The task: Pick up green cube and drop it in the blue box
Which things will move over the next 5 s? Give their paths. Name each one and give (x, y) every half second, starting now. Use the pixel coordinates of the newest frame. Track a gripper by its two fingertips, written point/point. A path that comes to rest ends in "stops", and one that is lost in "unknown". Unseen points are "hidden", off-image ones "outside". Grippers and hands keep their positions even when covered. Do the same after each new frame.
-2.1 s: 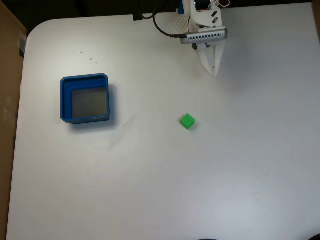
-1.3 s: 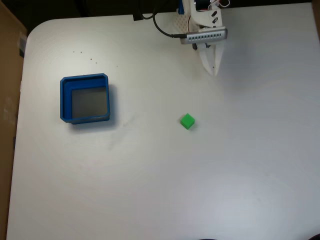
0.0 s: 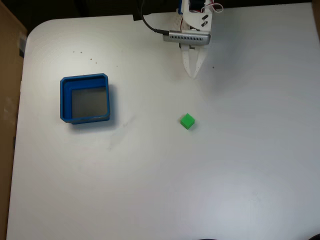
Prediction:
gripper: (192, 78)/(192, 78) (192, 74)/(192, 74) (193, 66)/(193, 66) (193, 72)/(193, 72) (190, 91)/(190, 91) (191, 88)/(191, 88) (190, 94)/(190, 94) (188, 111)/(188, 111) (183, 111)/(183, 111) (182, 111)/(182, 111) (183, 112)/(174, 109)

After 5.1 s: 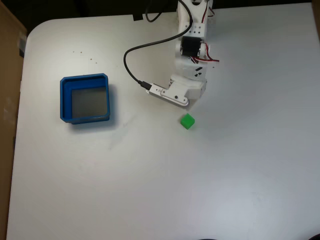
green cube: (187, 121) (187, 121) (187, 121) (187, 121) (187, 121) (188, 121) (188, 122) (189, 122) (183, 120) (154, 105) (125, 91)
gripper: (187, 112)/(177, 109) (190, 116)/(180, 111) (194, 128)/(183, 124) (195, 128)/(183, 124) (195, 128)/(183, 123) (195, 128)/(183, 123) (195, 127)/(189, 125) (195, 127)/(189, 125) (195, 125)/(189, 123) (159, 109)/(153, 106) (126, 94)/(120, 91)

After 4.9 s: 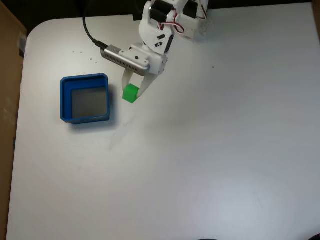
green cube: (131, 94) (103, 83) (95, 87) (87, 91) (81, 95) (86, 103) (86, 109) stops
gripper: (136, 99)/(129, 96) (106, 88)/(101, 84) (85, 102)/(80, 97) (83, 99)/(79, 95) (83, 99)/(79, 95) (83, 99)/(77, 94) (83, 99)/(76, 92) (98, 78)/(91, 70) (128, 61)/(118, 54) (150, 61)/(140, 56) (154, 63)/(152, 61)

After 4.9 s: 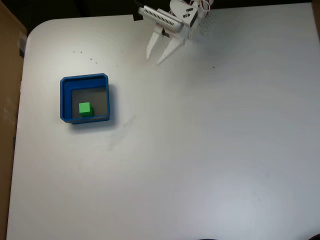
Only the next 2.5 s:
gripper: (154, 63)/(149, 60) (165, 70)/(164, 70) (202, 76)/(201, 76) (213, 75)/(211, 75) stops

